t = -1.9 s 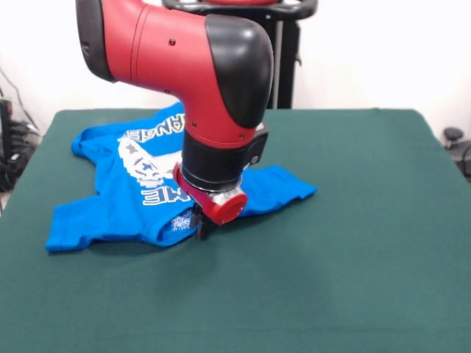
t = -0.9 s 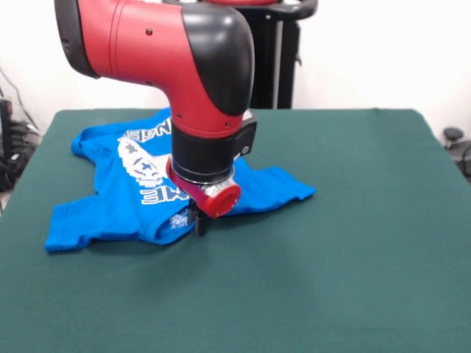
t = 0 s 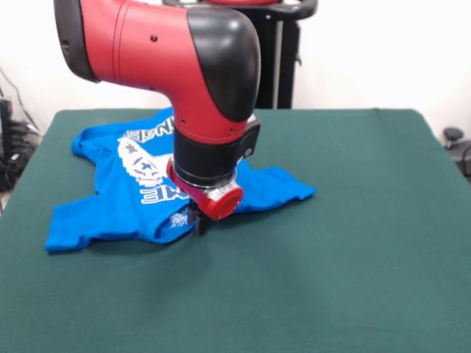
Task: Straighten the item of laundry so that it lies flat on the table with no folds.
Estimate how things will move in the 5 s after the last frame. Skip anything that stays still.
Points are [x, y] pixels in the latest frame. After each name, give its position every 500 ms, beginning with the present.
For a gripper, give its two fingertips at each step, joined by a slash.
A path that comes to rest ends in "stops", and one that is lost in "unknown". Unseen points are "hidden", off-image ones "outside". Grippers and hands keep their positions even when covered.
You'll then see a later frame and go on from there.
blue printed t-shirt: [170, 180] [170, 181] [170, 180] [171, 181] [171, 183] [171, 183] [171, 184] [176, 210] [177, 239] [176, 251] [178, 265]
gripper: [195, 233]/[195, 233] [195, 235]/[195, 235] [196, 234]/[196, 234] [198, 236]/[198, 236] [198, 239]/[198, 239] [198, 241]/[198, 241] [198, 239]/[198, 239] [205, 260]/[205, 260] [203, 262]/[203, 262] [201, 265]/[201, 265] [199, 284]/[199, 284]

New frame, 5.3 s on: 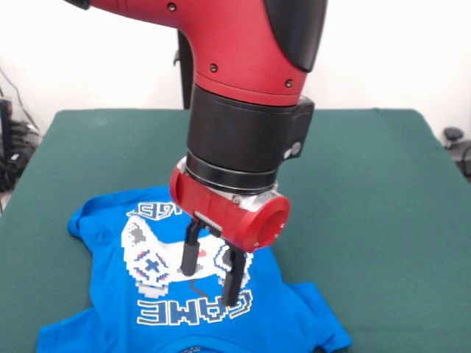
gripper: [216, 301]/[194, 283] [237, 305]/[207, 282] [233, 305]/[203, 281] [208, 293]/[181, 269] [169, 262]/[147, 240] [142, 243]/[123, 222] [134, 242]/[115, 222] [112, 233]/[93, 213] [67, 214]/[53, 194] [60, 209]/[47, 189] [82, 218]/[69, 201]

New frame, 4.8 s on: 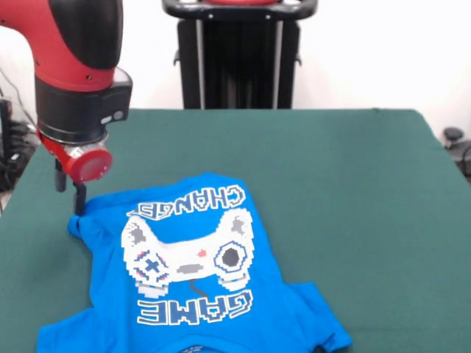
gripper: [75, 213]/[62, 195] [91, 227]/[78, 211] [94, 229]/[79, 213] [101, 231]/[86, 215] [104, 229]/[90, 214] [111, 217]/[96, 201] [106, 214]/[90, 197] [102, 214]/[86, 197] [104, 220]/[87, 204] [107, 229]/[91, 212] [102, 227]/[96, 221]

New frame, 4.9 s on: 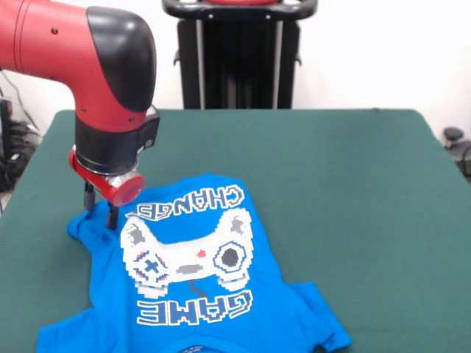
blue printed t-shirt: [182, 278] [180, 277] [180, 277] [180, 277] [180, 274] [183, 268] [185, 264] stops
gripper: [106, 229]/[92, 215] [98, 227]/[98, 227] [98, 227]/[98, 227] [98, 226]/[98, 226] [104, 214]/[104, 214] [126, 189]/[126, 189] [138, 181]/[138, 181] [143, 185]/[134, 175] [147, 190]/[132, 175] [139, 186]/[123, 172] [122, 187]/[106, 171]

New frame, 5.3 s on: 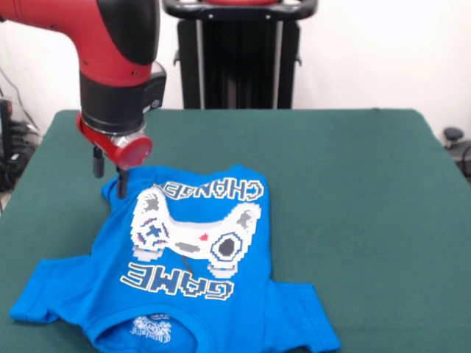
gripper: [117, 196]/[101, 180] [123, 207]/[108, 191] [122, 202]/[107, 186] [113, 198]/[99, 182] [107, 196]/[93, 179] [102, 192]/[88, 175] [103, 186]/[90, 170] [114, 179]/[101, 163] [117, 183]/[104, 168] [120, 193]/[107, 178] [116, 190]/[116, 190]

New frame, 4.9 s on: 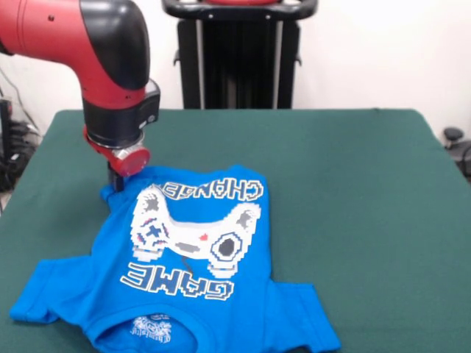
gripper: [117, 191]/[114, 189] [120, 189]/[120, 189] [116, 180]/[116, 180] [104, 165]/[104, 165] [112, 159]/[112, 159] [119, 159]/[119, 158] [125, 167]/[113, 149] [117, 159]/[105, 141] [106, 158]/[95, 140] [115, 187]/[103, 169] [116, 233]/[101, 214]

